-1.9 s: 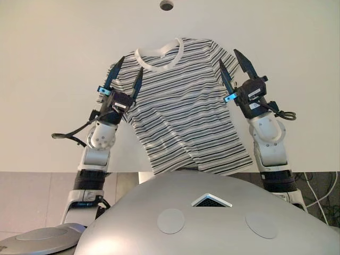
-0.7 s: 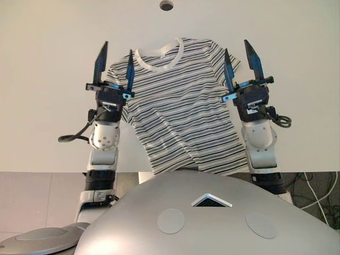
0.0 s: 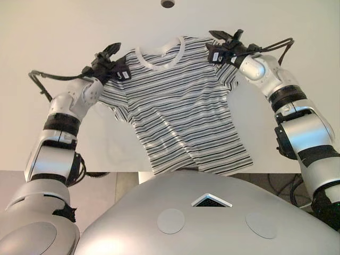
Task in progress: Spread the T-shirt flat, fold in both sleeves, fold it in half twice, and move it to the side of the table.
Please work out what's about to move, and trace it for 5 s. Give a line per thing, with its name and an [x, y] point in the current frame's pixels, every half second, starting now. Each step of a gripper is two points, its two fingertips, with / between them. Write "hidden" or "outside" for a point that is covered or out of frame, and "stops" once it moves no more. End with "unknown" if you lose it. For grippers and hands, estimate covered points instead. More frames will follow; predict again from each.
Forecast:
striped T-shirt: [182, 105] [185, 99] [191, 95] [191, 95] [191, 95] [191, 95] [191, 95] [191, 95] [193, 97] stops
left gripper: [121, 43]/[126, 57] [130, 30]/[132, 44] [133, 7]/[138, 21] [104, 14]/[122, 27] [116, 86]/[125, 86] [119, 72]/[122, 70] [119, 74]/[120, 73] [120, 71]/[122, 69] [134, 54]/[137, 53] [148, 51]/[152, 53] [161, 48]/[168, 53]
right gripper: [209, 31]/[206, 44] [216, 32]/[214, 44] [230, 28]/[227, 40] [291, 4]/[275, 16] [331, 7]/[309, 20] [321, 14]/[299, 27] [314, 20]/[294, 32] [307, 27]/[288, 38] [295, 32]/[278, 42] [278, 42]/[268, 50] [261, 51]/[259, 57]

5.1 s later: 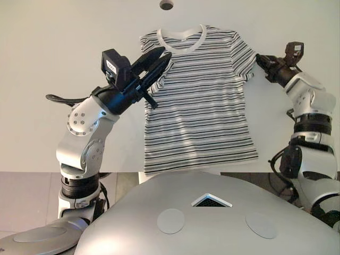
left gripper: [165, 47]/[172, 53] [163, 48]/[170, 53] [162, 48]/[169, 54] [168, 51]/[174, 57] [168, 54]/[174, 60] [141, 136]/[142, 141] [148, 157]/[145, 165] [152, 171]/[148, 176] stops
right gripper: [257, 54]/[256, 59] [254, 49]/[254, 55] [252, 44]/[252, 50] [218, 54]/[217, 58] [211, 58]/[206, 61] [255, 122]/[252, 128] [263, 142]/[261, 155] [258, 139]/[256, 152] [260, 142]/[259, 155] [251, 147]/[253, 161] [250, 151]/[253, 155]

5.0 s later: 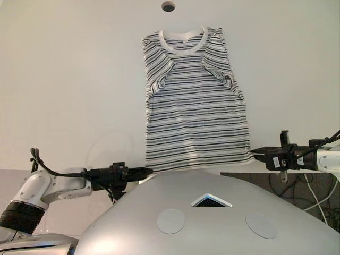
striped T-shirt: [193, 102] [191, 106] [188, 111] [187, 100] [186, 85] [185, 70] [192, 79] [198, 88] [205, 98] stops
left gripper: [153, 171]/[149, 175] [145, 166]/[142, 172] [138, 162]/[135, 169] [133, 126]/[134, 134] [129, 80]/[135, 91] [126, 33]/[135, 48] [140, 31]/[151, 48] [155, 28]/[166, 48] [169, 25]/[181, 48] [161, 112]/[161, 126] [170, 133]/[166, 143]
right gripper: [250, 151]/[253, 155] [252, 153]/[255, 158] [254, 156]/[257, 161] [250, 121]/[250, 127] [243, 75]/[240, 80] [236, 28]/[230, 33] [229, 54]/[225, 59] [222, 81]/[219, 84] [215, 107]/[214, 110] [230, 92]/[229, 102] [251, 98]/[247, 108]

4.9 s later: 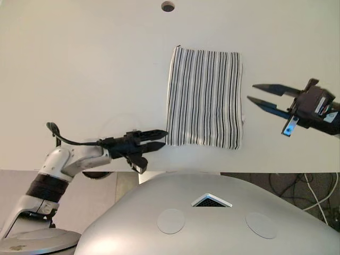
striped T-shirt: [205, 98] [205, 98] [205, 98] [205, 98] [204, 97] [204, 105] [206, 112] [205, 106] [206, 103] [205, 100] [205, 97]
left gripper: [168, 133]/[165, 143] [175, 133]/[167, 143] [176, 133]/[169, 141] [176, 133]/[169, 140] [175, 134]/[168, 141] [174, 136]/[167, 143] [171, 125]/[166, 133] [171, 97]/[168, 105] [166, 73]/[168, 81] [146, 42]/[157, 52] [127, 11]/[145, 24]
right gripper: [252, 86]/[247, 96] [244, 149]/[244, 156] [242, 132]/[242, 147] [239, 119]/[241, 140] [234, 126]/[239, 138] [231, 141]/[239, 147] [234, 141]/[242, 148] [238, 106]/[244, 115] [236, 91]/[238, 100] [222, 87]/[221, 97] [207, 83]/[203, 95]

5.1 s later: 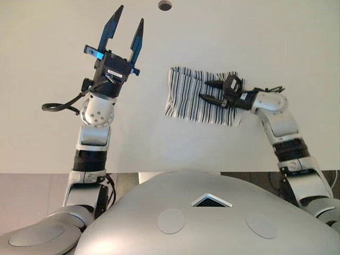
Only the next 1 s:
striped T-shirt: [205, 97] [272, 70] [309, 64]
left gripper: [123, 5]/[143, 18] [124, 9]/[144, 21] [129, 13]/[148, 25]
right gripper: [205, 82]/[199, 95] [276, 64]/[272, 73] [315, 61]/[312, 70]

